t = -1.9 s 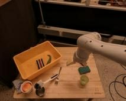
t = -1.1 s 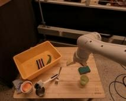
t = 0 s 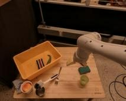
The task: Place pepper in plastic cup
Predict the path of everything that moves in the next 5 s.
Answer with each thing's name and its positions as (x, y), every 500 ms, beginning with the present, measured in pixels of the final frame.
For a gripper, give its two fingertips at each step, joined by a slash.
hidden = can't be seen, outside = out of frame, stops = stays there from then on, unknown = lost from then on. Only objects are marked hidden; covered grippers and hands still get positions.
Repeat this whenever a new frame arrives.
robot's right gripper: (68, 65)/(83, 65) (68, 65)/(83, 64) (62, 59)/(77, 56) (48, 50)/(62, 44) (41, 48)/(54, 41) (38, 50)/(49, 42) (41, 51)/(51, 45) (43, 54)/(53, 49) (45, 57)/(55, 52) (46, 60)/(56, 54) (45, 61)/(54, 56)

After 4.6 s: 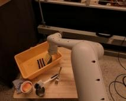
green chili pepper: (50, 59) (50, 60) (50, 60) (49, 60) (48, 61) (47, 61) (47, 60) (47, 56) (48, 50) (58, 46) (66, 48)
striped toy cake slice: (41, 63) (41, 63) (41, 63) (41, 63) (41, 62) (39, 64) (38, 64) stops
robot's right gripper: (46, 60)/(55, 55) (45, 62)/(54, 56) (44, 64)/(53, 58) (43, 64)/(52, 59) (46, 63)/(49, 61) (47, 61)/(48, 61) (48, 61)/(48, 61) (48, 57)/(48, 57) (49, 50)/(50, 50) (59, 46)/(60, 46) (71, 52)/(72, 52)

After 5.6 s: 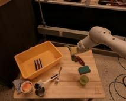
green chili pepper: (71, 53) (75, 56) (82, 65) (85, 73) (84, 74) (83, 74) (83, 73) (85, 72) (85, 72) (86, 73) (86, 74)
robot's right gripper: (73, 53)/(73, 53) (76, 56)/(76, 56) (84, 65)/(85, 65) (87, 72)/(88, 72) (86, 74)/(87, 74) (86, 74)/(86, 74) (85, 73)/(85, 73) (86, 72)/(87, 72) (87, 72)/(87, 72) (87, 73)/(88, 73) (88, 74)/(88, 73)

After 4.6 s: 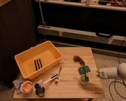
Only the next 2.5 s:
green chili pepper: (86, 73) (86, 74) (86, 74) (85, 73) (85, 73) (84, 76)
robot's right gripper: (87, 73)/(88, 73) (88, 74)/(89, 74) (87, 74)/(88, 74) (85, 73)/(87, 73) (84, 74)/(89, 72) (85, 75)/(91, 72)

